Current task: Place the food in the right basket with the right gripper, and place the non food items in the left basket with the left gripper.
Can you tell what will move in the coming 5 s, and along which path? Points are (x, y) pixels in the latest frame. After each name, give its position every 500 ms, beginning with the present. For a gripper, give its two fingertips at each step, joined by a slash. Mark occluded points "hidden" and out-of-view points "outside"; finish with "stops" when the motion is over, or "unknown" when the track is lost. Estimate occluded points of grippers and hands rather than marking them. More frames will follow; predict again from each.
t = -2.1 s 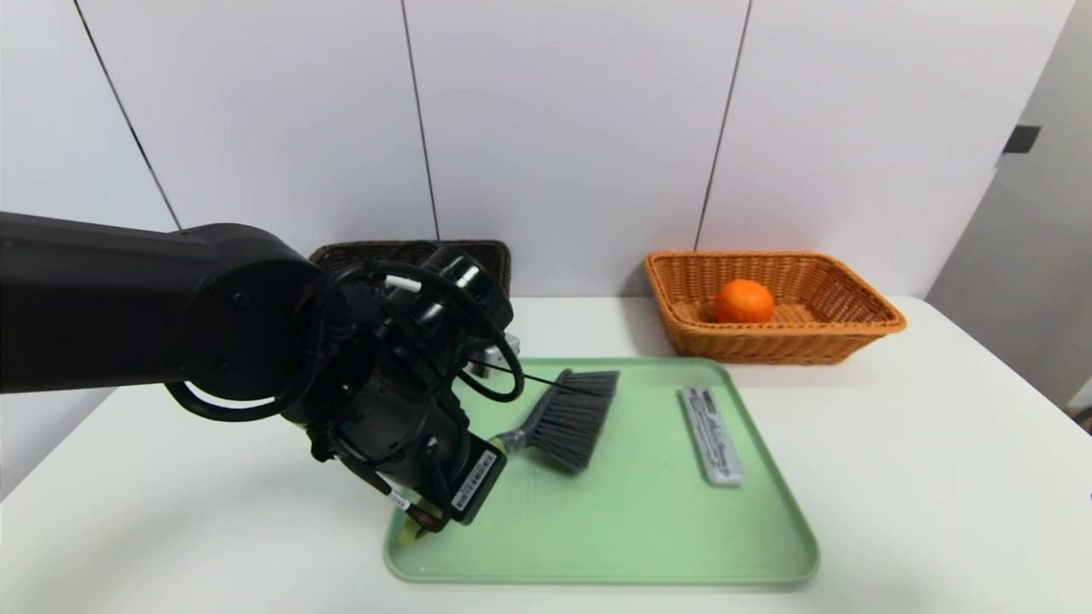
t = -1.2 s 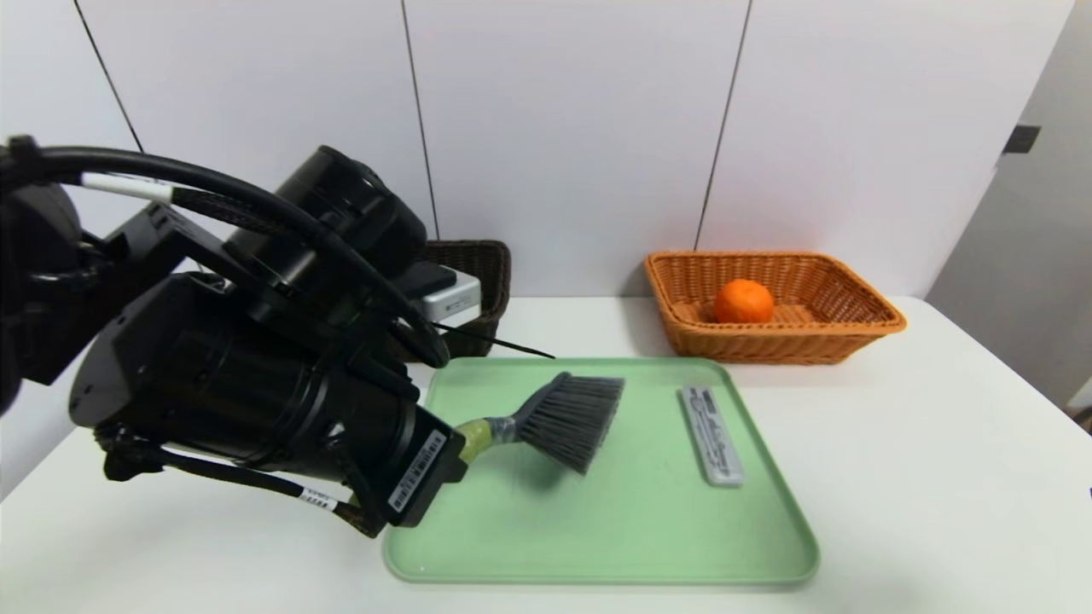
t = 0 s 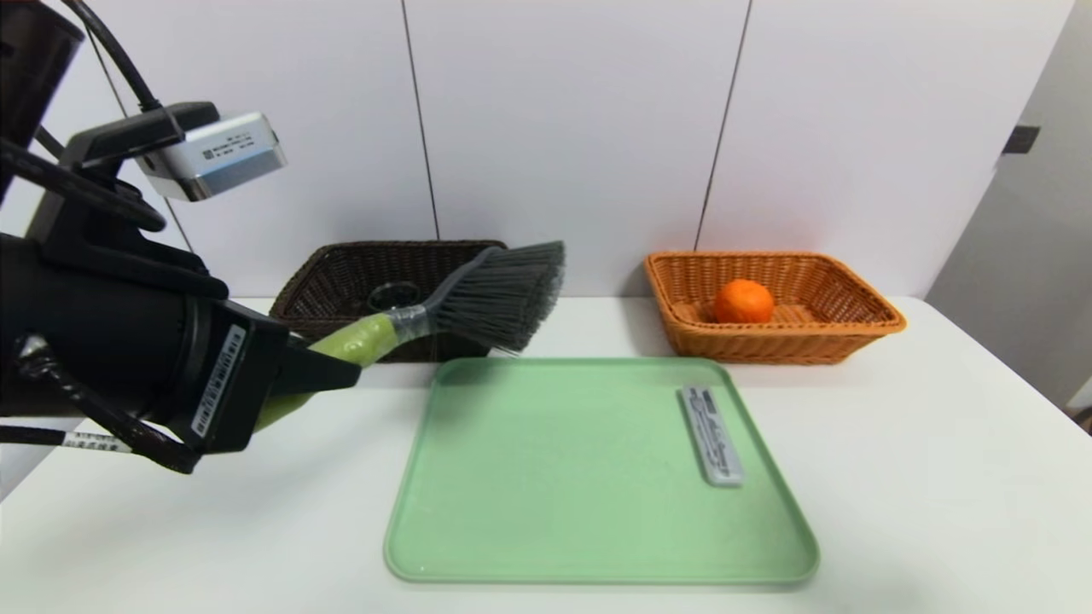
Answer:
green-handled brush: (416, 324) (371, 262) (331, 210) (315, 236) (338, 252) (354, 259) (366, 262) (372, 270) (377, 275) (382, 275) (380, 286)
robot's left gripper: (324, 354)/(347, 365) (277, 274)/(297, 283) (262, 228)/(279, 234) (245, 249)/(261, 257) (262, 261)/(277, 270) (281, 266)/(294, 275) (299, 261)/(309, 271) (297, 265)/(305, 276) (310, 270)/(318, 281) (320, 266)/(326, 278) (322, 255)/(339, 284)
robot's right gripper: outside outside outside outside (1080, 518)/outside (1048, 500)/outside (1033, 494)/outside (1013, 487)/outside (996, 495)/outside (991, 501)/outside (985, 493)/outside

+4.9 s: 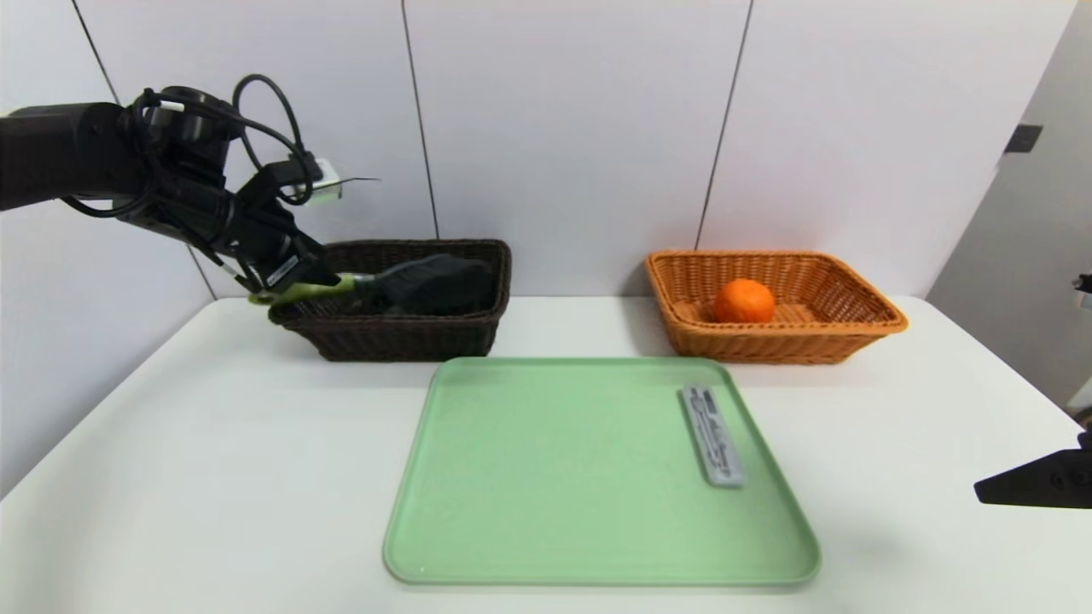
robot's left gripper: (324, 256)/(337, 279) (317, 246)/(341, 286) (300, 159)/(351, 195) (267, 191)/(360, 188) (123, 391)/(250, 410) outside/(97, 477) outside/(52, 469) outside/(46, 467) outside/(46, 457) stops
robot's right gripper: (987, 497)/outside (985, 494)/outside (993, 485)/outside (999, 415)/outside (831, 343)/(938, 341) (698, 385)/(793, 383) (659, 414)/(748, 413) (664, 425)/(751, 425) (670, 424)/(757, 427) (667, 429)/(754, 432) (665, 431)/(751, 435)

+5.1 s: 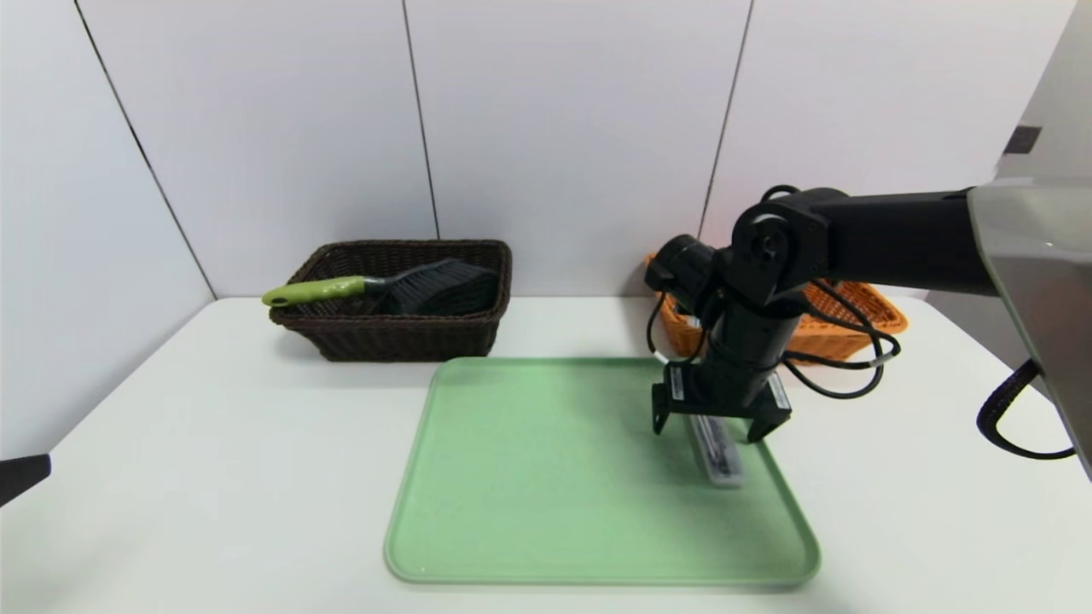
slim clear plastic case: (712, 435) (712, 435) (712, 435) (712, 435) (704, 434) (684, 413) (633, 358) (571, 261) (508, 178) (477, 176) (472, 202)
robot's left gripper: outside/(44, 458) outside/(48, 454) outside/(51, 453) outside/(49, 449) outside/(44, 443) outside/(46, 443) outside/(50, 446) outside/(77, 436) outside/(95, 456) outside/(100, 464) outside/(104, 470)
robot's right gripper: (665, 431)/(751, 436) (664, 433)/(749, 437) (664, 434)/(749, 438) (682, 436)/(731, 438) (695, 436)/(720, 437) (683, 432)/(709, 433) (636, 396)/(661, 395) (555, 273)/(579, 274) (488, 173)/(512, 176) (455, 185)/(478, 187) (452, 225)/(474, 225)

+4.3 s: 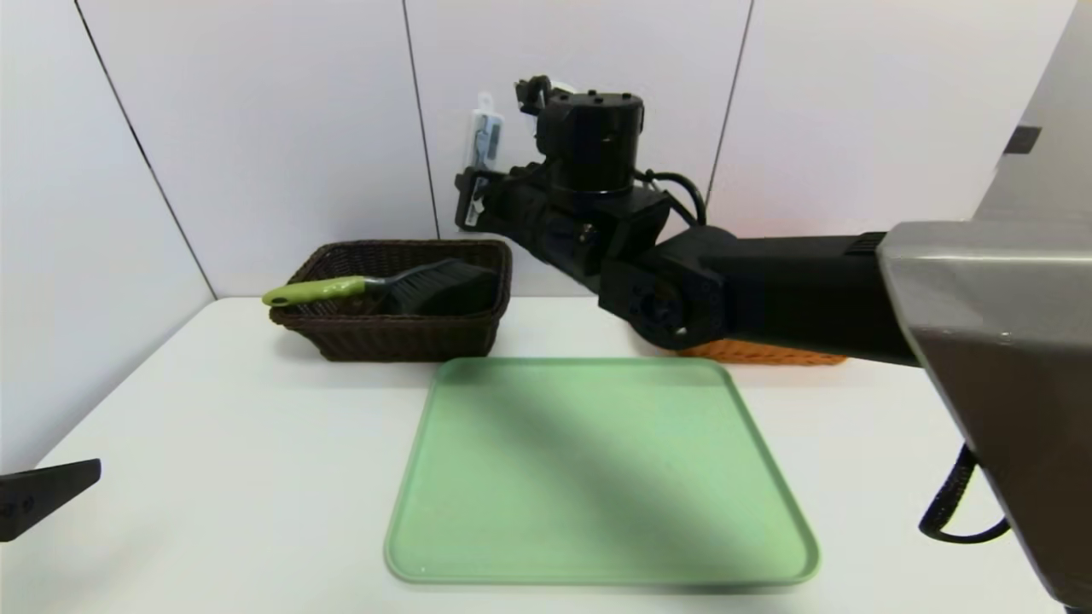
slim clear plastic case: (479, 164) (474, 190) (469, 216) (464, 241) (467, 252) (442, 287) stops
robot's left gripper: outside/(96, 463) outside/(103, 469) outside/(105, 471) outside/(105, 467) outside/(105, 460) outside/(106, 453) outside/(104, 338) outside/(116, 344) outside/(1, 430) outside outside
robot's right gripper: (466, 179)/(489, 182) (449, 204)/(472, 204) (452, 241)/(474, 239) (453, 259)/(474, 256) (458, 267)/(483, 262) (445, 263)/(499, 253) (468, 162)/(548, 152) (681, 238)/(763, 213) (968, 395)/(1072, 350) outside outside

